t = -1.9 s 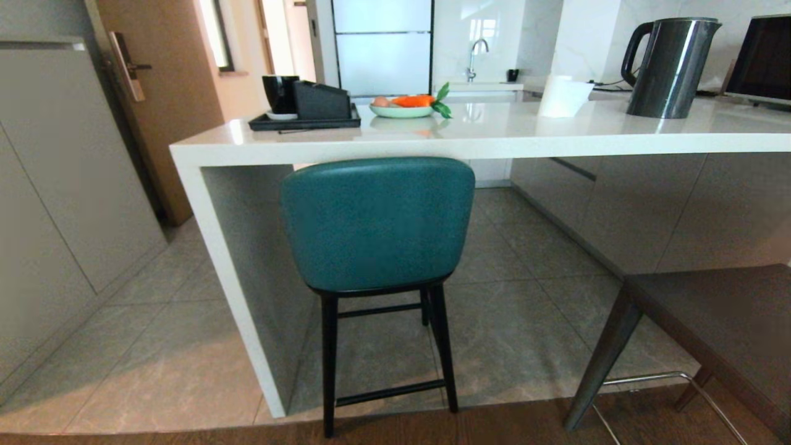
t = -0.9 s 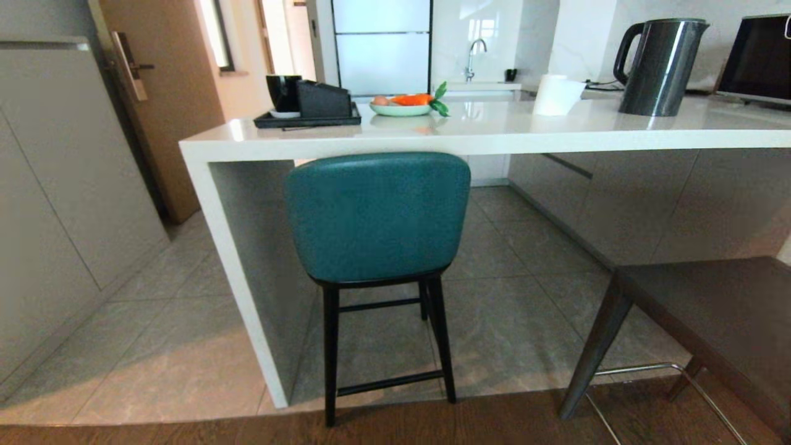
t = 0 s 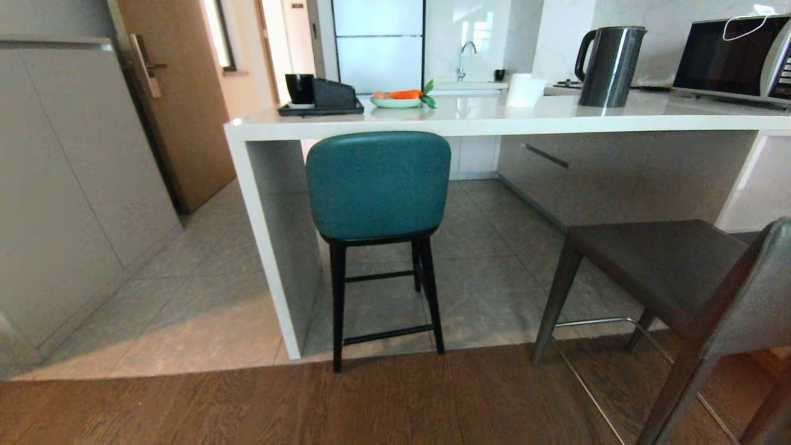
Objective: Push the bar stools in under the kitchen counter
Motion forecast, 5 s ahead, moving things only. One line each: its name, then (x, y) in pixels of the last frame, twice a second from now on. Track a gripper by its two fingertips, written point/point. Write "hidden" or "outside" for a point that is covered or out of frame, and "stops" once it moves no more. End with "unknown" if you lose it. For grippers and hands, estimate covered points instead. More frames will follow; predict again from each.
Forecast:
gray leather bar stool: (684, 321) (679, 319) (669, 316) (649, 314) (618, 314) (575, 314) (521, 314) (461, 314) (418, 314) stops

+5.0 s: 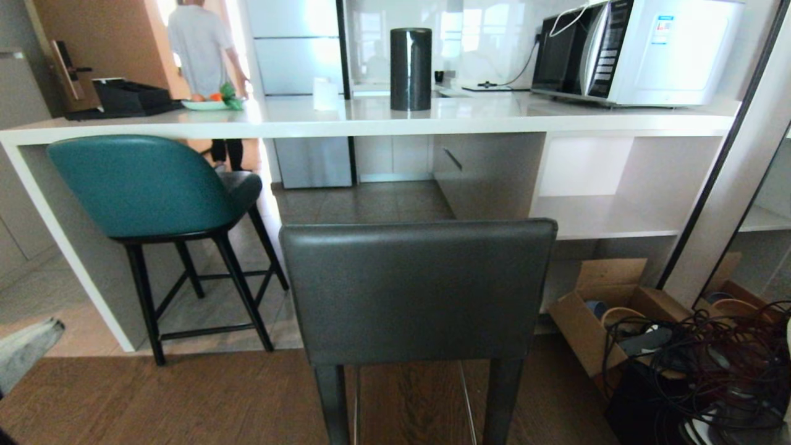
gray leather bar stool: (418, 314) (418, 314) (418, 314) (418, 314) (418, 314) (418, 313) (418, 311) (418, 308) (418, 299) (418, 295) (421, 308)
left gripper: (57, 320)/(63, 326) (145, 308)/(150, 314) (233, 295)/(238, 302) (305, 286)/(309, 292) (310, 284)/(314, 290) (314, 279)/(318, 285) (314, 278)/(318, 284) (314, 277)/(318, 284) (313, 272)/(316, 278) (311, 273)/(315, 280) (309, 290)/(312, 297)
right gripper: outside outside outside (556, 252)/(553, 259) (538, 269)/(535, 275) (522, 275)/(520, 281) (521, 273)/(518, 280) (519, 272)/(516, 278) (518, 264)/(515, 270) (521, 270)/(518, 276) (533, 295)/(531, 301)

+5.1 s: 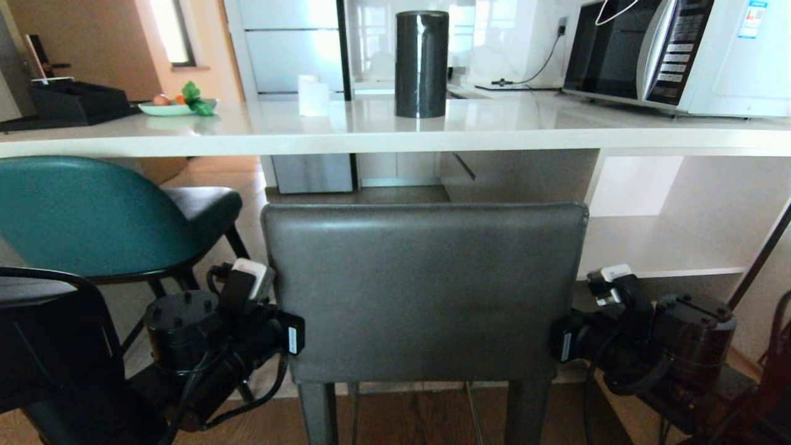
gray leather bar stool: (423, 313) (424, 321) (420, 313) (420, 325) (424, 349) (428, 368) (428, 368) (423, 367) (408, 361) (402, 351) (420, 345)
left gripper: (308, 295)/(311, 302) (301, 313)/(305, 319) (298, 315)/(302, 322) (286, 315)/(289, 321) (266, 317)/(269, 323) (248, 319)/(252, 326) (245, 319)/(249, 325) (258, 312)/(262, 319) (261, 308)/(265, 314) (263, 298)/(267, 304) (293, 271)/(297, 277)
right gripper: (538, 302)/(535, 308) (536, 299)/(534, 305) (525, 299)/(522, 305) (542, 302)/(540, 308) (579, 305)/(576, 312) (612, 310)/(608, 317) (623, 321)/(620, 327) (601, 317)/(597, 323) (562, 301)/(559, 307) (546, 290)/(543, 296) (558, 301)/(554, 307)

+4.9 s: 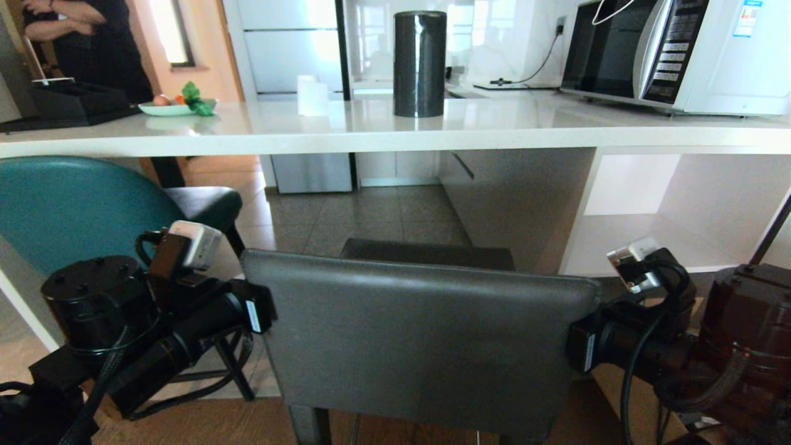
gray leather bar stool: (417, 346) (428, 343) (404, 332) (408, 330) (409, 329) (409, 328) (409, 326) (411, 332) (414, 337) stops
left gripper: (289, 271)/(293, 277) (303, 270)/(307, 276) (288, 264)/(291, 270) (297, 258)/(301, 264) (298, 257)/(302, 263) (298, 257)/(302, 263) (298, 257)/(302, 263) (292, 269)/(296, 275) (288, 272)/(291, 278) (260, 260)/(263, 266) (221, 257)/(224, 264)
right gripper: (556, 303)/(552, 309) (560, 294)/(556, 300) (524, 269)/(520, 275) (525, 270)/(521, 277) (524, 266)/(520, 273) (522, 264)/(519, 270) (522, 263)/(519, 269) (533, 271)/(530, 277) (542, 269)/(538, 276) (568, 253)/(564, 258) (604, 257)/(600, 262)

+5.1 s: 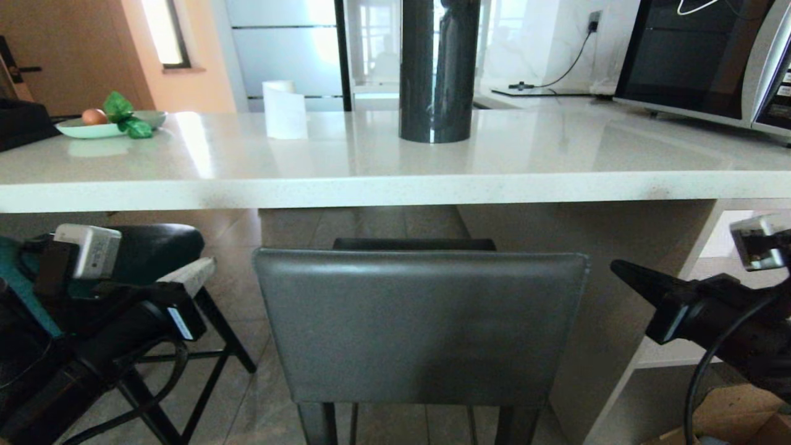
gray leather bar stool: (419, 340) (419, 340) (419, 340) (419, 340) (419, 340) (419, 340) (419, 340) (416, 324) (409, 297) (438, 292) (467, 288)
left gripper: (210, 258)/(214, 266) (103, 249)/(111, 258) (1, 263)/(6, 271) outside outside outside outside outside outside outside outside
right gripper: (614, 261)/(611, 267) (759, 260)/(754, 267) outside outside outside outside outside outside outside outside outside

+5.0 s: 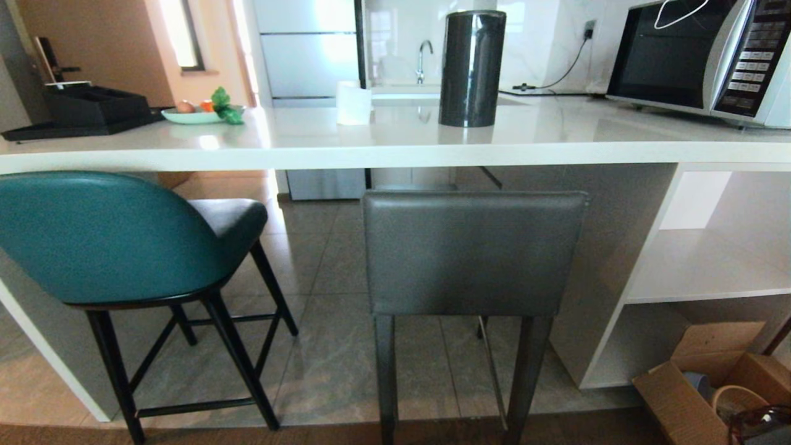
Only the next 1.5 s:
gray leather bar stool: (467, 288) (518, 285) (551, 284) (559, 283)

